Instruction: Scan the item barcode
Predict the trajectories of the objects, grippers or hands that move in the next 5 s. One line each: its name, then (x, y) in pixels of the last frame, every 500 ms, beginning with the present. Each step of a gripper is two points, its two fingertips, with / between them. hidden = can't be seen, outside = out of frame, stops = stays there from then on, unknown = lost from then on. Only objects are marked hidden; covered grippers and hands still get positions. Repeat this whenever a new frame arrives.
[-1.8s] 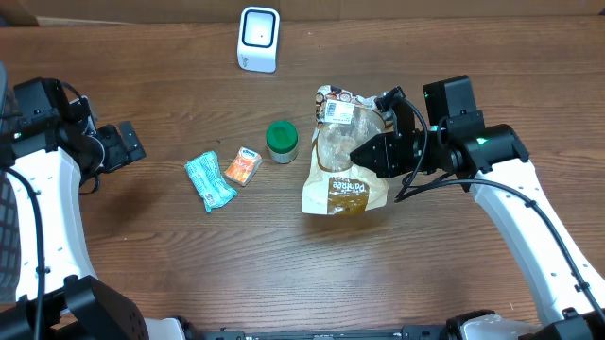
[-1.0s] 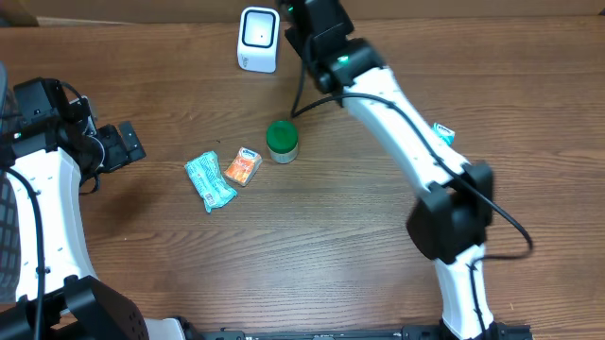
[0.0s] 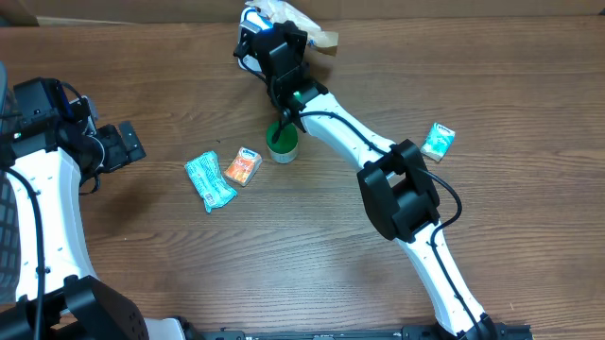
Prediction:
beige and brown snack pouch: (296, 22) (353, 54) (400, 88) (404, 127) (417, 146) (433, 144) stops
small teal tissue pack: (438, 142) (438, 142) (438, 142) hidden (446, 144) (458, 146) (460, 146) stops
robot's right gripper: (289, 27)/(289, 27) (309, 15)/(309, 15) (411, 81)/(411, 81) (418, 136)/(418, 136) (427, 139)/(427, 139) (441, 137)/(464, 149) (379, 105)/(410, 112) (277, 124)/(314, 107) (264, 141)/(294, 114) (272, 148)/(292, 129) (281, 150)/(297, 131)

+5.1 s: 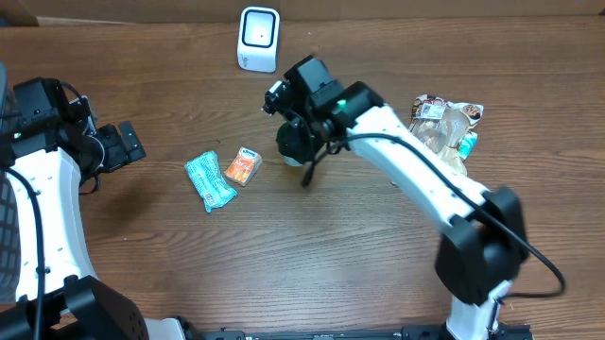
green-lidded jar: (292, 145) (296, 161) (303, 178) (303, 178) (306, 178) (309, 178) (310, 178) (314, 169) (307, 162) (301, 161) (301, 161)
robot's right gripper: (286, 151)/(302, 130) (292, 173)/(297, 146) (292, 167)/(304, 134) (282, 162)/(326, 158) (292, 170)/(329, 169) (298, 171)/(324, 169) (298, 172)/(323, 167) (300, 170)/(320, 155) (295, 171)/(299, 146) (288, 160)/(301, 120) (288, 147)/(323, 124)

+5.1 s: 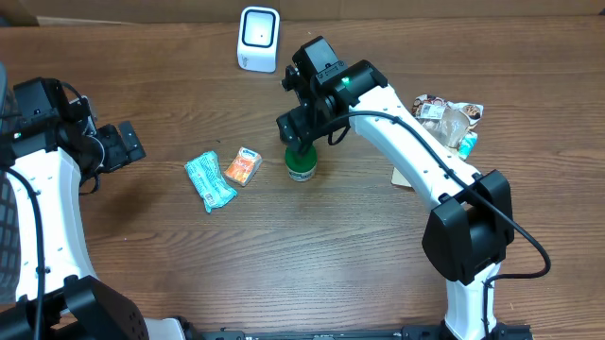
green-lidded jar: (301, 161) (301, 161) (302, 161) (279, 148) (272, 92) (269, 25) (267, 9) (268, 9) (282, 24) (331, 128) (356, 149)
robot's right gripper: (285, 140)/(320, 123) (276, 154)/(308, 142) (289, 167)/(316, 155) (273, 147)/(295, 137) (287, 124)/(295, 115) (262, 18)/outside (271, 25)/(273, 2) (272, 25)/(272, 2) (268, 32)/(287, 11) (325, 143)/(348, 130) (379, 151)/(403, 147)

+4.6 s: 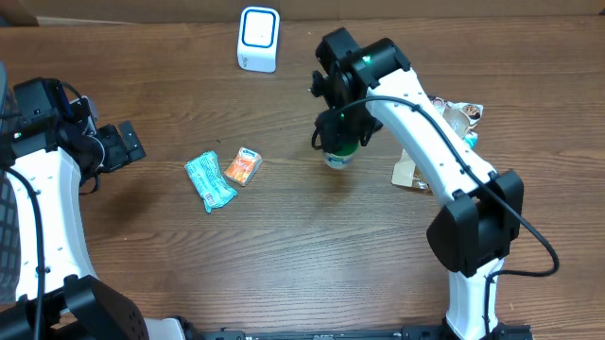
green-lidded jar: (340, 149) (360, 149) (379, 149) (395, 149) stops
small orange packet: (243, 166) (243, 166) (243, 166) (243, 166) (243, 166) (245, 167) (255, 173) (262, 179) (262, 183) (269, 154) (286, 110)
robot's right gripper: (331, 149)/(354, 137) (384, 150)/(408, 146) (377, 151)/(418, 147) (321, 92)/(351, 88) (240, 158)/(261, 160) (248, 170)/(257, 172) (263, 174)/(263, 174) (265, 177)/(275, 165) (267, 195)/(273, 194) (267, 187)/(267, 187) (296, 127)/(296, 127)

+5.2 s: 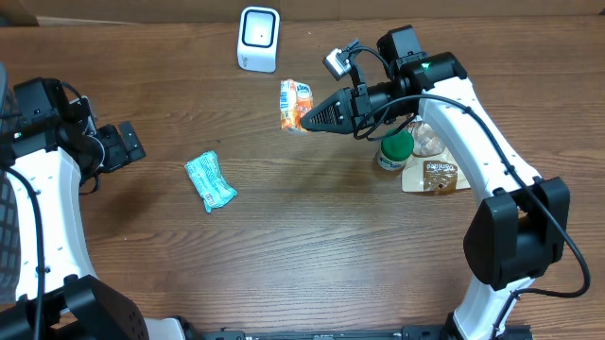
small orange packet: (296, 106) (297, 108) (298, 115) (313, 104) (336, 79) hidden (268, 20) (268, 23) hidden hidden (430, 141)
robot's right gripper: (303, 125)/(303, 125) (304, 127)/(304, 127) (305, 128)/(305, 128) (323, 140)/(323, 140) (354, 49)/(354, 49) (307, 12)/(307, 12) (280, 23)/(280, 23) (280, 26)/(280, 26) (287, 29)/(287, 29) (405, 83)/(405, 83) (436, 144)/(436, 144)

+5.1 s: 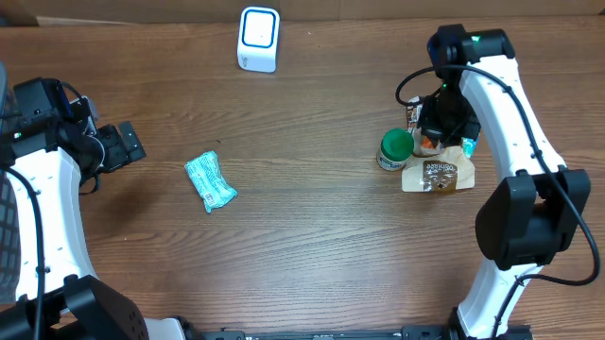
small orange packet: (430, 141) (429, 145) (428, 150) stops
long teal packet: (210, 181) (210, 181) (210, 181) (213, 180) (230, 173) (247, 167) (261, 161) (261, 161) (267, 162) (276, 160) (272, 158)
robot's right gripper: (437, 145)/(444, 147) (408, 97)/(432, 102) (256, 111)/(274, 107) (208, 187)/(222, 180) (218, 188)/(218, 188) (265, 166)/(269, 166) (275, 119)/(294, 119) (268, 139)/(282, 138) (289, 162)/(297, 163) (287, 158)/(306, 161) (285, 163)/(303, 169)

